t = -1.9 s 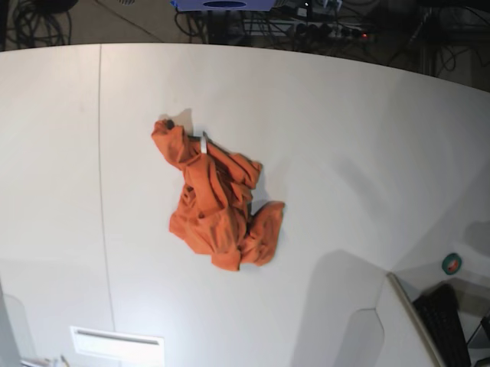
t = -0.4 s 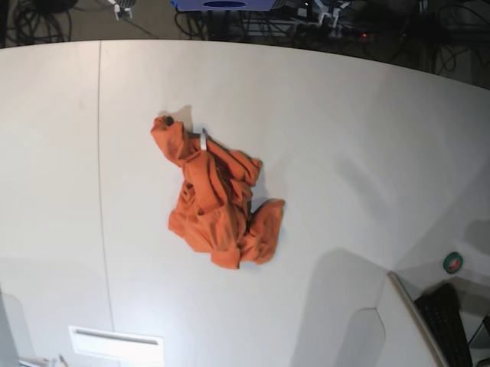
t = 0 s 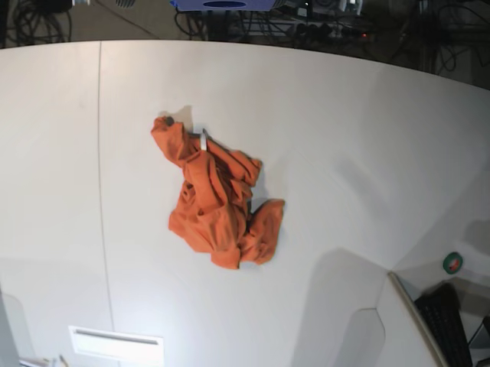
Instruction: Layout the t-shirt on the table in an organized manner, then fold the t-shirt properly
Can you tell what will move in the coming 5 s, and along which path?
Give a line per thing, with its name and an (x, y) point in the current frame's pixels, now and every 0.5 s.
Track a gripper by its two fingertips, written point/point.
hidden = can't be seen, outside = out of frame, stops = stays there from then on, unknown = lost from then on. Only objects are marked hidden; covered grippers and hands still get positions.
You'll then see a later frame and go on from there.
orange t-shirt: (219, 199) (219, 199) (219, 199) (219, 199) (219, 199) (193, 205) (167, 212) (167, 212) (166, 210) (162, 208) (159, 206)
robot's left gripper: outside (382, 75)/(381, 75) (368, 153)/(368, 153) (399, 143)/(398, 143) (402, 143)/(392, 145) (407, 139)/(388, 143) (388, 143)/(361, 147) (341, 136)/(319, 144) (319, 171)/(296, 178) (291, 207)/(270, 217) (296, 222)/(270, 210)
robot's right gripper: outside (54, 105)/(54, 105) (185, 210)/(148, 219) (222, 222)/(190, 227) (195, 245)/(194, 245) (82, 282)/(80, 281) (77, 210)/(51, 199) (117, 156)/(94, 143) (123, 153)/(120, 151) (105, 152)/(103, 152) (104, 152)/(103, 152)

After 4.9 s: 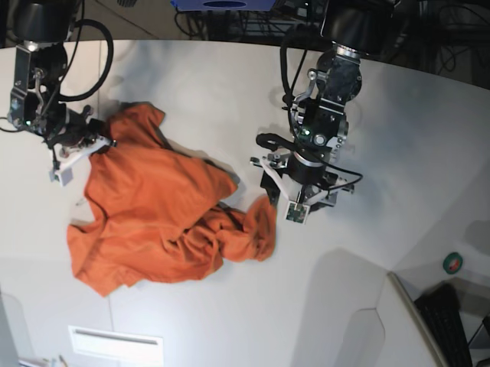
orange t-shirt: (160, 206) (156, 205) (152, 203) (153, 211) (140, 230) (135, 231) (138, 228) (141, 224) (151, 216) (178, 194) (178, 193)
robot's left gripper: (302, 210)/(275, 202) (278, 233)/(255, 218) (260, 260)/(259, 259) (283, 329)/(282, 329) (236, 358)/(235, 357) outside (179, 253)/(169, 248) (206, 225)/(206, 225) (232, 173)/(231, 173) (265, 149)/(265, 149) (305, 165)/(277, 180)
robot's right gripper: (104, 152)/(103, 152) (104, 152)/(103, 152) (86, 135)/(85, 134) (53, 156)/(51, 156) (30, 178)/(29, 178) (32, 155)/(31, 155) (39, 148)/(38, 148) (40, 148)/(39, 148) (40, 147)/(39, 146) (49, 139)/(48, 139) (49, 139)/(48, 139)

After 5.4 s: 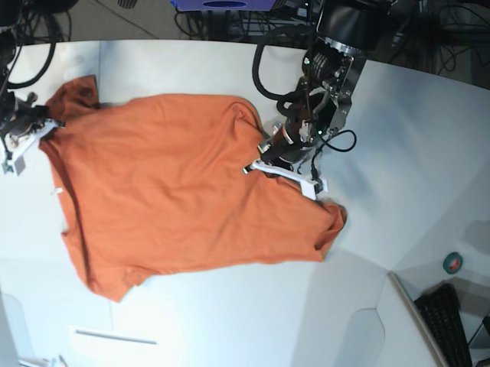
orange t-shirt: (178, 189) (175, 190) (173, 193) (174, 198) (175, 203) (175, 202) (177, 212) (180, 229) (184, 252) (192, 237) (201, 221)
robot's left gripper: (267, 175)/(266, 176) (242, 221)/(240, 221) (195, 220)/(177, 210) (274, 210)/(245, 207) (302, 223)/(274, 221) (310, 159)/(284, 165) (284, 161)/(260, 167) (303, 162)/(301, 162) (314, 344)/(313, 345) outside (328, 177)/(327, 178)
robot's right gripper: (49, 139)/(48, 138) (48, 139)/(47, 139) (48, 139)/(47, 139) (44, 143)/(43, 143) (45, 143)/(44, 143) (44, 144)/(43, 143) (43, 146)/(42, 145) (54, 153)/(52, 153) (29, 276)/(28, 276) (6, 324)/(5, 324) (62, 155)/(61, 155)

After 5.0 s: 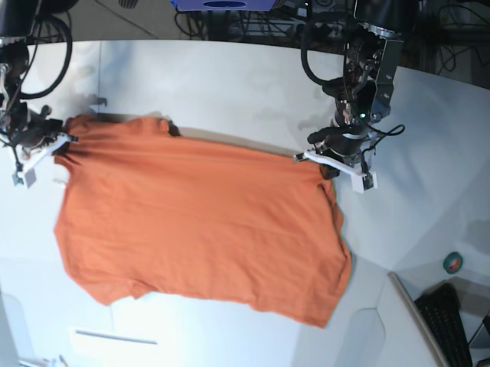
orange t-shirt: (201, 221) (201, 207) (206, 193) stops
robot's left gripper: (328, 177)/(327, 178) (342, 160)/(341, 160) (385, 134)/(359, 147) (366, 164)/(351, 171) (355, 169)/(330, 178) (352, 169)/(334, 175) (364, 161)/(350, 167) (364, 165)/(343, 174) (349, 168)/(338, 172) (349, 163)/(339, 167) (350, 163)/(340, 167)
robot's right gripper: (62, 155)/(61, 155) (67, 135)/(66, 135) (65, 136)/(64, 135) (63, 137)/(62, 137) (63, 137)/(62, 137) (63, 138)/(62, 138) (63, 143)/(61, 142) (62, 144)/(61, 144) (63, 144)/(62, 144) (53, 145)/(40, 138) (111, 174)/(111, 174)

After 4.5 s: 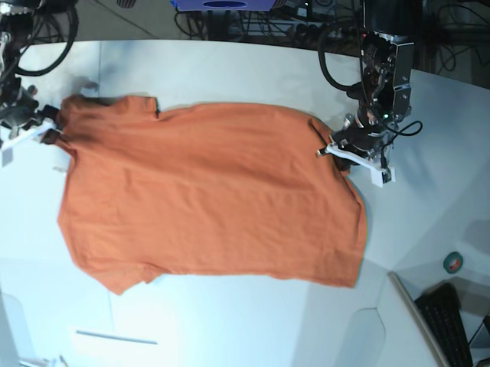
orange t-shirt: (206, 193) (206, 193) (206, 193) (206, 193) (207, 192) (212, 188) (219, 182) (223, 178) (223, 178) (220, 190) (213, 209)
robot's left gripper: (349, 163)/(339, 167) (350, 163)/(340, 167) (364, 155)/(354, 159) (358, 162)/(340, 168) (354, 162)/(343, 167) (378, 142)/(377, 143) (381, 109)/(380, 109) (403, 97)/(391, 107) (384, 138)/(384, 138) (359, 177)/(359, 177) (360, 203)/(360, 203)
robot's right gripper: (53, 145)/(40, 138) (111, 174)/(111, 174) (110, 171)/(110, 171) (110, 171)/(110, 171) (110, 171)/(110, 171) (110, 171)/(110, 171) (111, 170)/(110, 170) (111, 170)/(110, 170) (107, 173)/(106, 173) (99, 168)/(98, 168) (85, 172)/(85, 172)

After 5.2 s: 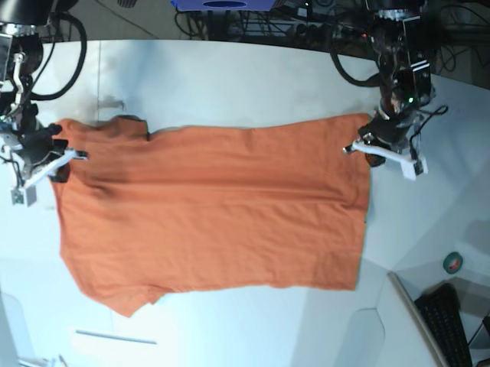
orange t-shirt: (211, 208) (211, 208) (210, 207) (210, 198) (211, 181) (215, 185) (217, 188) (217, 190) stops
robot's left gripper: (373, 165)/(373, 165) (373, 114)/(354, 127) (360, 124)/(359, 125) (366, 120)/(365, 121) (380, 100)/(379, 100) (389, 118)/(388, 119) (381, 137)/(380, 138) (383, 157)/(382, 158) (386, 168)/(385, 169) (391, 163)/(379, 175) (409, 178)/(388, 197)
robot's right gripper: (64, 182)/(63, 182) (59, 146)/(32, 139) (61, 145)/(42, 132) (66, 127)/(65, 127) (67, 97)/(66, 97) (67, 119)/(66, 118) (77, 151)/(77, 150) (73, 169)/(72, 169) (77, 168)/(76, 168) (83, 170)/(69, 165) (44, 174)/(29, 167)

